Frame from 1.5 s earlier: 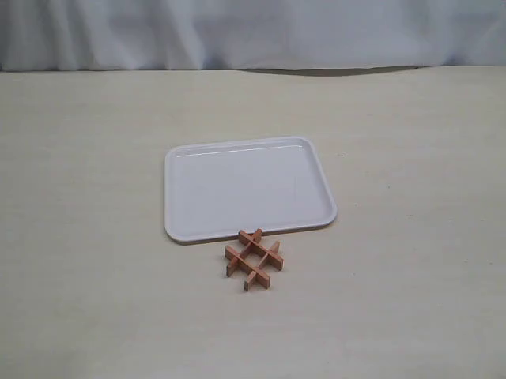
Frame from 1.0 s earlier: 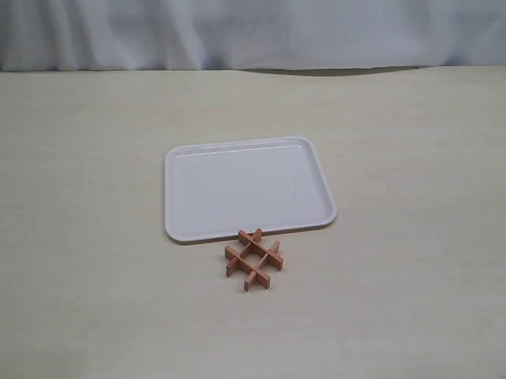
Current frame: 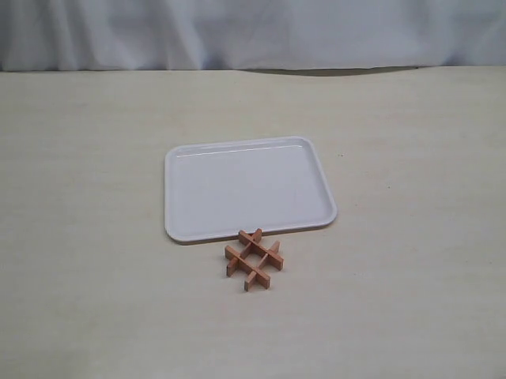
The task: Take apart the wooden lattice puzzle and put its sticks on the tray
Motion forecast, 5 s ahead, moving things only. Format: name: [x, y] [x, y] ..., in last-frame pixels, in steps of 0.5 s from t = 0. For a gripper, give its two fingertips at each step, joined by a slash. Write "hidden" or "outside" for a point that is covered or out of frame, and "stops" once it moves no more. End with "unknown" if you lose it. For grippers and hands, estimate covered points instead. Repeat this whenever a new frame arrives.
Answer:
notched wooden stick: [261, 249] [261, 249] [261, 249] [261, 249] [261, 248] [262, 247] [275, 206] [292, 156] [294, 159] [291, 175] [292, 175]
robot's right gripper: outside [382, 198]/[385, 195] [296, 261]/[306, 248] [280, 270]/[293, 250] [275, 272]/[288, 253] [278, 263]/[281, 259] [275, 232]/[278, 227] [302, 175]/[306, 172] [307, 167]/[310, 163] [285, 189]/[309, 163] [276, 289]/[300, 259]

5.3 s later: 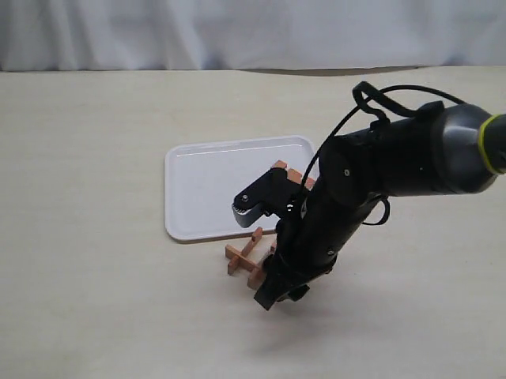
notched wooden stick: [248, 265] [248, 265] [248, 265] [248, 265] [248, 265] [247, 252] [245, 232] hidden hidden hidden [250, 182]
robot's right gripper: [272, 297]/[297, 269] [263, 300]/[283, 266] [255, 288]/[277, 256] [256, 290]/[278, 258] [258, 290]/[277, 261] [266, 277]/[269, 272] [265, 254]/[268, 249] [237, 183]/[239, 178] [259, 173]/[261, 169] [215, 193]/[240, 154] [248, 248]/[283, 214]

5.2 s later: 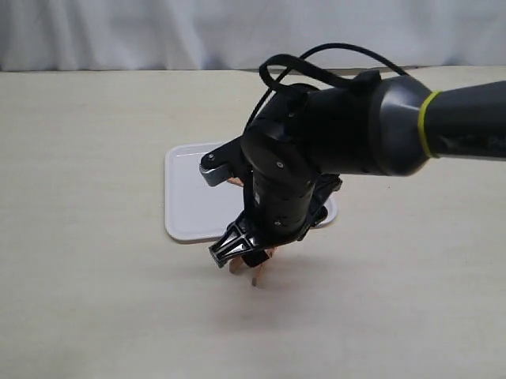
robot's right gripper: [252, 258]/[293, 231] [245, 257]/[292, 244] [248, 269]/[294, 257] [259, 267]/[278, 263] [273, 278]/[279, 277] [283, 189]/[289, 188] [317, 177]/[321, 173] [225, 184]/[227, 180] [207, 220]/[234, 179] [195, 248]/[236, 207] [204, 271]/[258, 255]

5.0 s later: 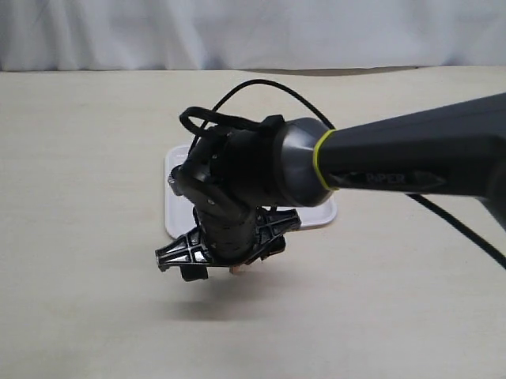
notched wooden stick: [247, 250] [247, 250] hidden hidden hidden hidden [292, 162] [270, 188] [264, 197] stops
robot's right gripper: [204, 271]/[258, 255] [206, 255]/[260, 254] [221, 258]/[254, 259] [246, 265]/[251, 265] [229, 193]/[235, 192] [281, 184]/[286, 179] [301, 174]/[306, 173] [266, 200]/[283, 195] [329, 175]/[337, 171] outside outside

